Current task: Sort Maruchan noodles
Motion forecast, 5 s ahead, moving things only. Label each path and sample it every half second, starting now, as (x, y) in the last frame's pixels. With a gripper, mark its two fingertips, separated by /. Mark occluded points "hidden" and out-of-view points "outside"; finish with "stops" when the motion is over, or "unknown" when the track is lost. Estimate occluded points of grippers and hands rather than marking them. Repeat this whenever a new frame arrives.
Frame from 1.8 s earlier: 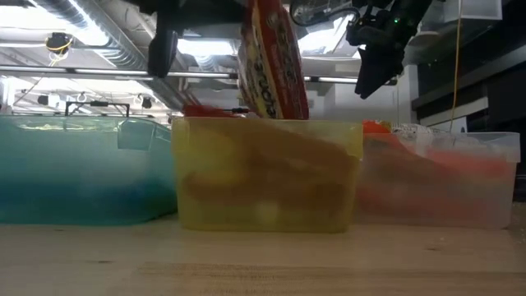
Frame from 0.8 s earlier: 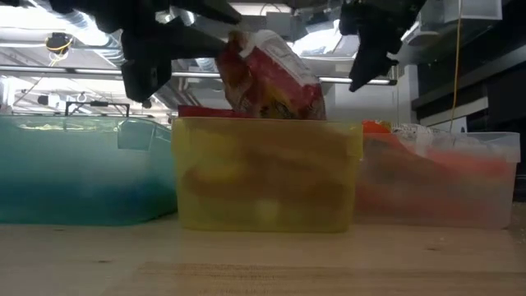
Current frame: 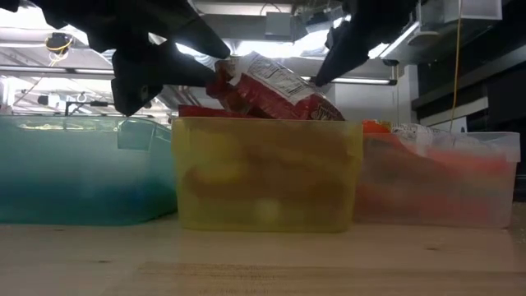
robot's left gripper: (222, 81)/(227, 57) (219, 79)/(223, 54) (202, 68)/(202, 35) (181, 31)/outside outside (178, 11)/outside (195, 62)/(199, 54) (238, 79)/(241, 69) (254, 114)/(258, 104) stops
robot's right gripper: (327, 63)/(318, 77) (317, 116)/(311, 119) (313, 116)/(307, 117) (288, 95)/(284, 97) (252, 47)/(252, 55) (233, 88)/(236, 93) (248, 36)/(253, 35) (300, 77)/(301, 77) (373, 147)/(376, 142) (433, 187)/(438, 181) (331, 160)/(338, 166)

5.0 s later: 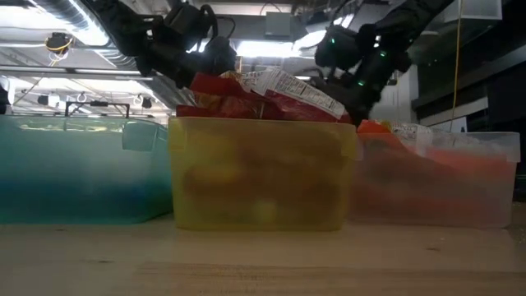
robot's left gripper: (254, 113)/(257, 102) (225, 145)/(223, 142) (229, 148)/(224, 149) (227, 168)/(219, 169) (236, 164)/(222, 170) (239, 163)/(225, 169) (243, 164)/(229, 170) (247, 180)/(233, 187) (239, 182)/(222, 188) (241, 184)/(225, 189) (237, 194)/(225, 198)
robot's right gripper: (322, 156)/(329, 162) (298, 116)/(302, 123) (301, 118)/(305, 124) (307, 121)/(310, 127) (321, 97)/(324, 106) (324, 88)/(327, 97) (326, 90)/(329, 98) (332, 94)/(334, 102) stops

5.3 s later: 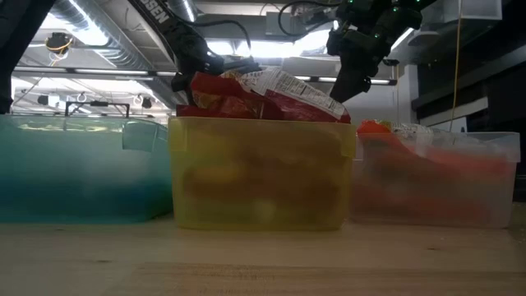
blue Maruchan noodle packet: hidden hidden hidden hidden (168, 38) (113, 93) (93, 122) (79, 146) stops
robot's left gripper: (234, 196)/(227, 198) (228, 194)/(228, 194) (226, 151)/(226, 151) (207, 101)/(207, 101) (166, 55)/(166, 55) (126, 93)/(126, 93) (114, 126)/(111, 126) (122, 126)/(103, 123) (151, 100)/(134, 99) (173, 92)/(164, 91) (176, 95)/(167, 95)
robot's right gripper: (332, 94)/(334, 102) (334, 95)/(336, 103) (336, 97)/(337, 104) (338, 98)/(340, 106) (338, 98)/(339, 106) (338, 99)/(340, 106) (339, 99)/(341, 106) (342, 100)/(343, 108) (383, 157)/(388, 157) (378, 178)/(386, 181) (328, 185)/(336, 190)

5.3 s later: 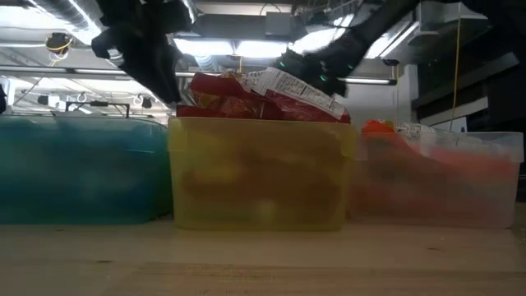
robot's left gripper: (180, 100)/(172, 101) (183, 105)/(175, 104) (192, 99)/(186, 98) (192, 113)/(188, 113) (195, 130)/(192, 131) (200, 168)/(194, 171) (204, 174)/(202, 181) (201, 171)/(200, 178) (208, 175)/(205, 181) (227, 157)/(223, 160) (216, 153)/(207, 150)
robot's right gripper: (260, 160)/(267, 167) (277, 141)/(279, 146) (279, 172)/(280, 172) (236, 134)/(242, 137) (274, 73)/(278, 78) (325, 7)/(330, 15) (346, 3)/(350, 11) (351, 7)/(355, 14) (356, 10)/(360, 17) (363, 13)/(365, 20) (373, 4)/(375, 12)

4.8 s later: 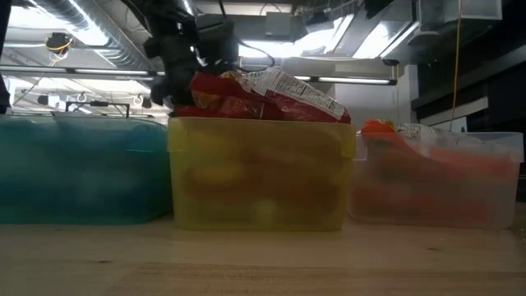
blue Maruchan noodle packet: hidden hidden hidden hidden hidden hidden hidden hidden hidden (198, 86) (153, 32)
robot's left gripper: (219, 153)/(212, 151) (221, 151)/(212, 154) (219, 151)/(213, 155) (204, 171)/(197, 171) (208, 172)/(200, 172) (217, 189)/(210, 191) (225, 194)/(223, 195) (228, 179)/(228, 179) (225, 128)/(225, 128) (206, 71)/(206, 71) (166, 23)/(166, 23)
robot's right gripper: (369, 9)/(371, 16) outside/(379, 8) (381, 0)/(382, 9) stops

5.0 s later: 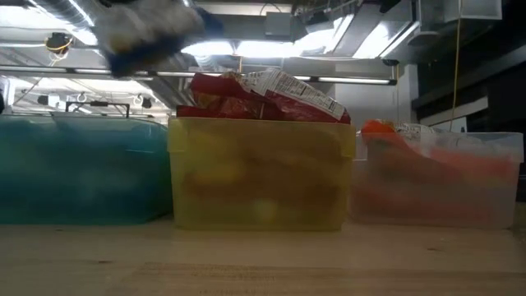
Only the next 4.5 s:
blue Maruchan noodle packet: (153, 32) (108, 54) (73, 76) (77, 95) (81, 104) stops
robot's left gripper: (166, 23)/(166, 23) (135, 7)/(135, 7) (130, 55)/(130, 55) (150, 74)/(148, 73) (193, 92)/(185, 93) outside outside (157, 15)/(153, 6) (147, 86)/(144, 77) (137, 49)/(132, 40)
robot's right gripper: (382, 1)/(385, 10) (382, 1)/(386, 10) (382, 1)/(386, 10) (382, 1)/(386, 10) (383, 1)/(387, 11) outside outside (415, 1)/(404, 23) (401, 60)/(394, 79) (406, 56)/(396, 76)

